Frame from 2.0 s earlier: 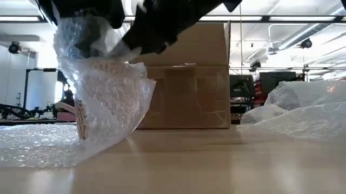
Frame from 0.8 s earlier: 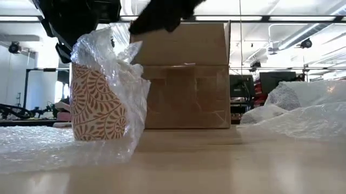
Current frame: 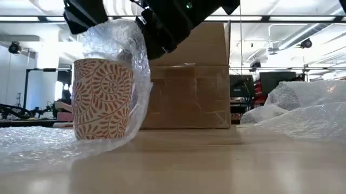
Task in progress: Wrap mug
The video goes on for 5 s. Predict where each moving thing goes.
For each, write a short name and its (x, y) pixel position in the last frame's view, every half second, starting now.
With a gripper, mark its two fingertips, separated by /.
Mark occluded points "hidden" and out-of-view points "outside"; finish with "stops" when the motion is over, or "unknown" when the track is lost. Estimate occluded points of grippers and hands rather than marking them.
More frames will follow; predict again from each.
orange leaf-patterned mug: (104, 99) (102, 99) (95, 97) (93, 99) (92, 99) (94, 99) (96, 99) (97, 99) stops
clear bubble wrap sheet: (77, 110) (76, 114) (74, 115) (73, 116) (73, 117) (73, 117) (73, 118) (73, 119) (74, 120) stops
left gripper: (92, 41)/(110, 36) (80, 73)/(88, 69) (77, 72)/(85, 68) (80, 57)/(88, 56) (77, 61)/(85, 60) (74, 71)/(81, 68) (75, 72)/(82, 68) (76, 72)/(82, 68) (84, 55)/(94, 56) (80, 71)/(88, 68) (80, 74)/(87, 70)
right gripper: (126, 62)/(131, 66) (116, 61)/(121, 65) (99, 46)/(104, 51) (101, 51)/(105, 56) (101, 53)/(106, 58) (117, 51)/(121, 55) (137, 65)/(141, 69) (104, 38)/(109, 43) (106, 53)/(111, 58) (110, 53)/(114, 58) (115, 55)/(119, 59)

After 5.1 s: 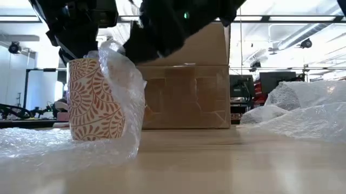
clear bubble wrap sheet: (73, 122) (73, 123) (73, 123) (73, 123) (73, 123) (75, 123) (78, 123) (78, 125) (79, 116) (85, 105) (91, 94)
left gripper: (80, 74)/(88, 70) (88, 43)/(95, 46) outside outside outside outside outside outside outside outside (74, 58)/(79, 56)
right gripper: (116, 55)/(120, 60) (117, 56)/(122, 61) (118, 57)/(123, 61) (118, 57)/(123, 61) (119, 57)/(123, 61) (121, 59)/(126, 63) (122, 60)/(126, 64) (122, 60)/(126, 65) (118, 53)/(130, 59) (112, 41)/(136, 49) (106, 28)/(141, 40)

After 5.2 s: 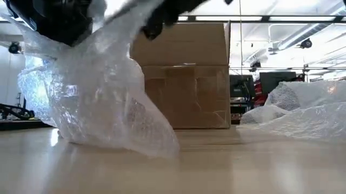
orange leaf-patterned mug: (98, 99) (99, 99) (101, 99) (101, 99) (105, 99) (111, 98) (115, 99) stops
clear bubble wrap sheet: (94, 90) (89, 81) (86, 79) (90, 84) (100, 88) (112, 88) stops
left gripper: (74, 58)/(79, 56) (80, 48)/(87, 46) (81, 49)/(89, 47) (55, 61)/(63, 59) (52, 62)/(63, 57) (83, 57)/(96, 51) (86, 65)/(94, 60) (92, 66)/(100, 59) (97, 66)/(107, 58) (95, 68)/(104, 61) (92, 70)/(101, 64)
right gripper: (104, 23)/(144, 36) (117, 39)/(135, 53) (116, 43)/(130, 58) (117, 45)/(132, 60) (121, 47)/(136, 61) (123, 47)/(137, 58) (123, 47)/(134, 53) (129, 55)/(138, 59) (135, 62)/(142, 66) (134, 56)/(141, 60) (133, 49)/(139, 54)

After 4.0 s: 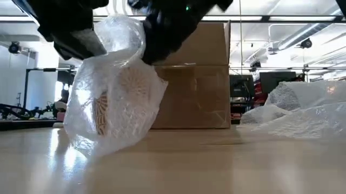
orange leaf-patterned mug: (118, 99) (117, 99) (115, 99) (114, 99) (104, 99) (101, 99) (104, 99) (106, 99) (109, 100) stops
clear bubble wrap sheet: (114, 91) (113, 91) (113, 91) (112, 91) (84, 92) (72, 93) (74, 94) (75, 94) (77, 94) (80, 96) (82, 94)
left gripper: (97, 66)/(107, 58) (95, 68)/(104, 61) (92, 70)/(101, 64) (89, 73)/(98, 66) (80, 66)/(90, 62) (75, 62)/(85, 59) (77, 57)/(90, 53) (85, 41)/(109, 35) (78, 66)/(88, 65) (80, 69)/(91, 67) (78, 61)/(92, 57)
right gripper: (135, 62)/(142, 66) (134, 56)/(141, 60) (133, 49)/(139, 54) (132, 43)/(138, 48) (133, 59)/(139, 64) (128, 62)/(134, 68) (119, 55)/(126, 62) (118, 55)/(124, 61) (111, 55)/(116, 57) (115, 57)/(121, 62) (118, 57)/(125, 64)

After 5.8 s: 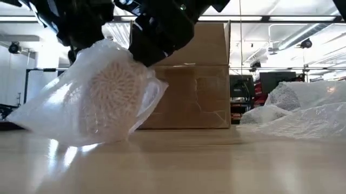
orange leaf-patterned mug: (114, 100) (112, 99) (112, 99) (113, 99) (114, 99) (115, 99) (116, 99) (115, 99) (115, 98) (114, 98) (106, 98)
clear bubble wrap sheet: (95, 96) (91, 92) (84, 92) (84, 91) (89, 91) (107, 95) (117, 98) (116, 97) (114, 97) (104, 96) (84, 94)
left gripper: (85, 72)/(97, 66) (81, 61)/(94, 56) (83, 58)/(96, 53) (81, 55)/(95, 50) (72, 58)/(89, 51) (79, 73)/(95, 61) (87, 82)/(102, 68) (88, 81)/(102, 68) (88, 81)/(102, 68) (87, 75)/(102, 63) (93, 61)/(112, 53)
right gripper: (128, 58)/(135, 65) (124, 47)/(130, 53) (124, 51)/(131, 57) (124, 48)/(131, 54) (123, 40)/(128, 45) (120, 47)/(126, 53) (118, 55)/(125, 61) (129, 59)/(136, 63) (151, 65)/(156, 68) (129, 53)/(135, 57) (124, 54)/(131, 59)

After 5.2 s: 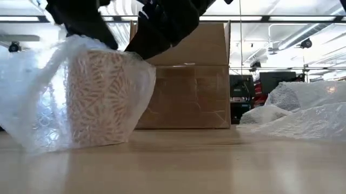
clear bubble wrap sheet: (76, 93) (75, 92) (76, 93) (76, 94) (77, 95) (85, 96) (88, 95) (80, 94) (81, 93) (87, 90) (92, 86)
left gripper: (96, 55)/(116, 49) (91, 59)/(106, 54) (87, 62)/(100, 57) (85, 63)/(96, 59) (82, 65)/(93, 61) (84, 69)/(95, 64) (85, 66)/(98, 62) (57, 63)/(74, 59) (30, 66)/(49, 61) (56, 57)/(73, 53) (82, 49)/(98, 45)
right gripper: (122, 54)/(129, 59) (123, 52)/(129, 56) (121, 52)/(127, 55) (117, 52)/(124, 56) (113, 53)/(120, 57) (108, 52)/(115, 56) (108, 52)/(115, 56) (112, 54)/(119, 59) (113, 55)/(120, 61) (116, 58)/(124, 64) (119, 60)/(128, 67)

